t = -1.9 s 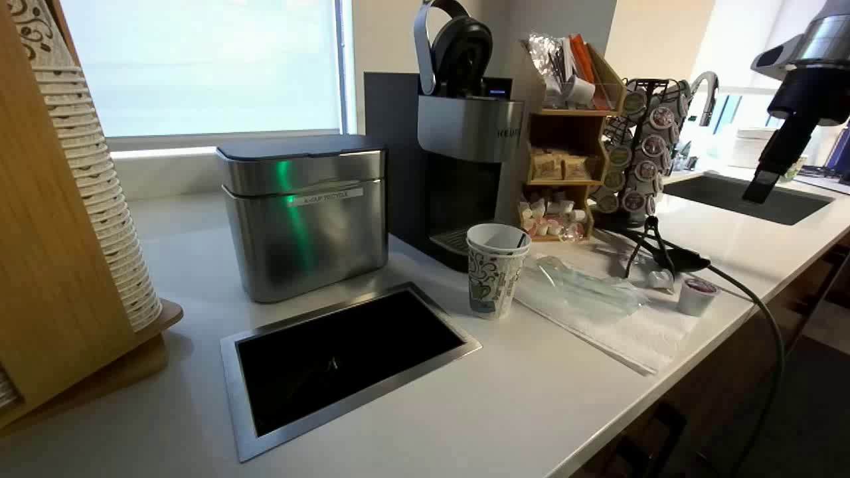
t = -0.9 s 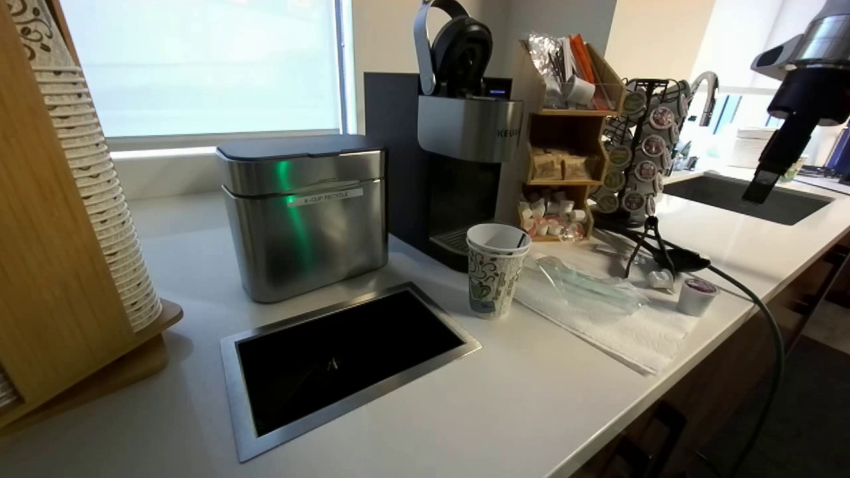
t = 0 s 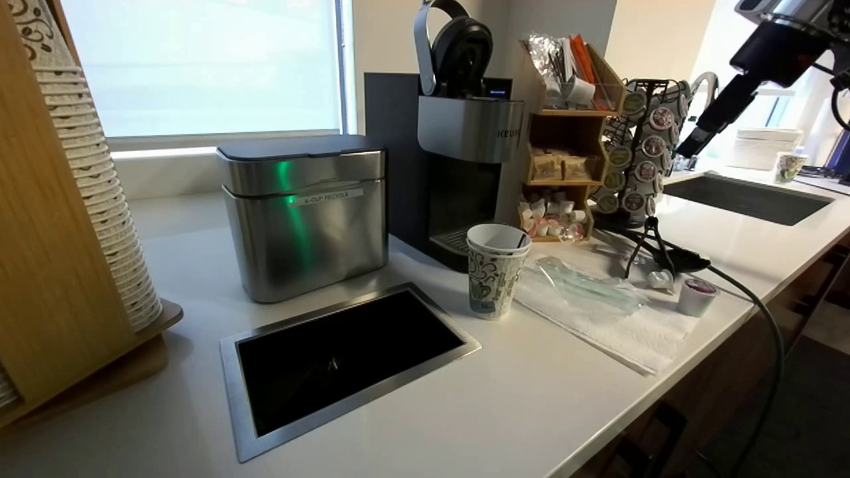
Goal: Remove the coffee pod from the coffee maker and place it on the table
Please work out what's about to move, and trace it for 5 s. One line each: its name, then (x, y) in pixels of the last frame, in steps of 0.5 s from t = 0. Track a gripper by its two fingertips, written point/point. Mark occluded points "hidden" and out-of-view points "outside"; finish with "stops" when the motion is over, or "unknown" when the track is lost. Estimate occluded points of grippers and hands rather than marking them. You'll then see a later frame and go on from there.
gripper: (691, 154)/(684, 158) (626, 91)/(612, 96) (616, 76)/(594, 76) (579, 65)/(546, 58) (571, 64)/(536, 55) (555, 70)/(519, 60) (550, 72)/(514, 61) (547, 67)/(511, 54) (532, 73)/(495, 63) (504, 79)/(467, 77) (508, 84)/(468, 82)

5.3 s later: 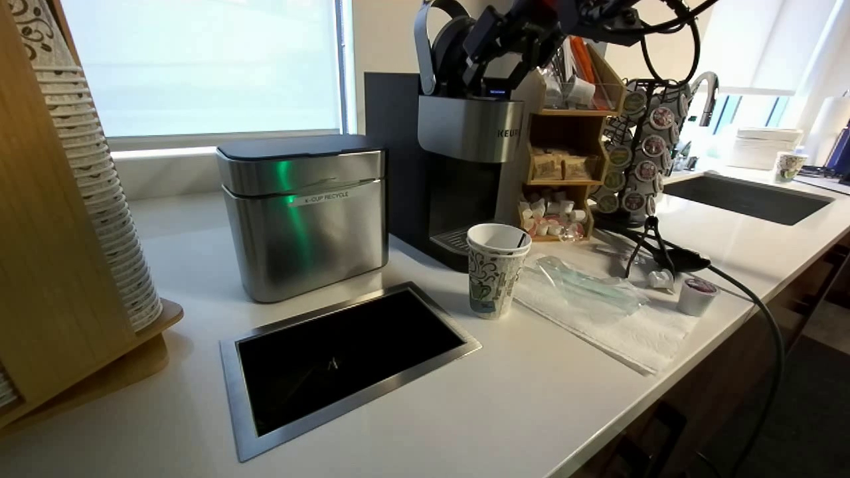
gripper: (508, 85)/(467, 83) (509, 91)/(469, 89) (504, 88)/(464, 86) (497, 91)/(460, 90) (495, 96)/(460, 95) (491, 98)/(467, 97) (491, 98)/(467, 97) (495, 95)/(462, 94) (488, 94)/(474, 93) (477, 82)/(477, 82) (485, 81)/(472, 80)

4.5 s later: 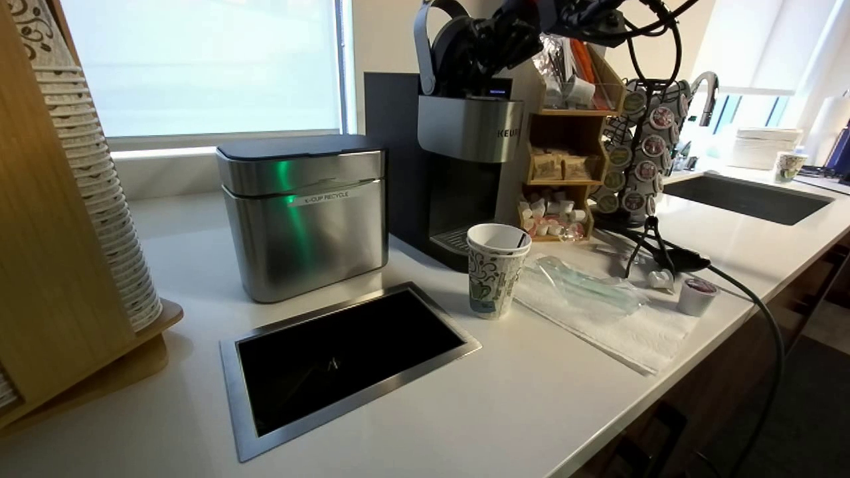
white coffee pod: hidden hidden hidden hidden hidden hidden hidden (485, 83) (487, 56) (583, 85) (652, 120)
gripper: (478, 83)/(477, 83) (484, 80)/(472, 79) (499, 82)/(464, 80) (503, 81)/(462, 80) (504, 88)/(463, 88) (501, 94)/(465, 94) (495, 96)/(472, 96) (493, 63)/(469, 60) (495, 39)/(470, 33) (592, 49)/(567, 41) (669, 112)/(642, 107)

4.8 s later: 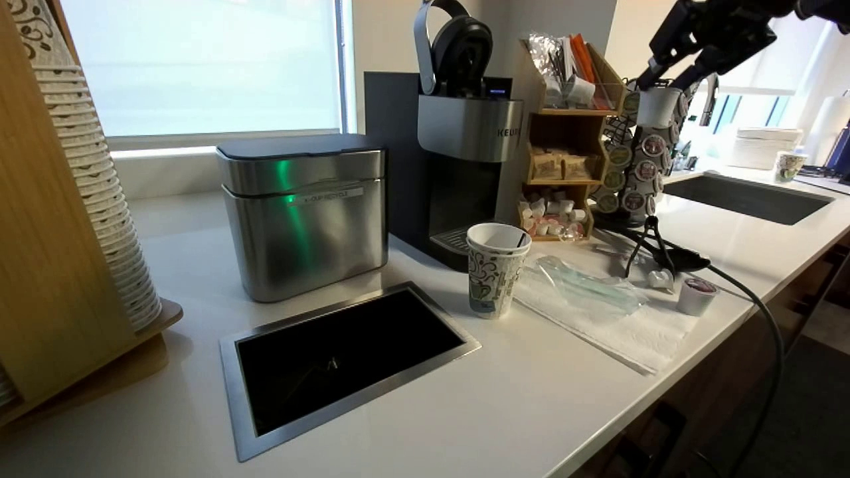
white coffee pod: (657, 108) (643, 138) (628, 168) (620, 195) (637, 207) (633, 213) (627, 219) (621, 224) (620, 234) (605, 238) (588, 245)
gripper: (667, 94)/(640, 89) (662, 123)/(634, 120) (632, 170)/(603, 171) (632, 179)/(602, 179) (654, 193)/(622, 190) (651, 217)/(617, 215) (633, 197)/(602, 198) (632, 208)/(603, 210) (633, 222)/(604, 223) (620, 222)/(591, 222) (595, 229)/(569, 229)

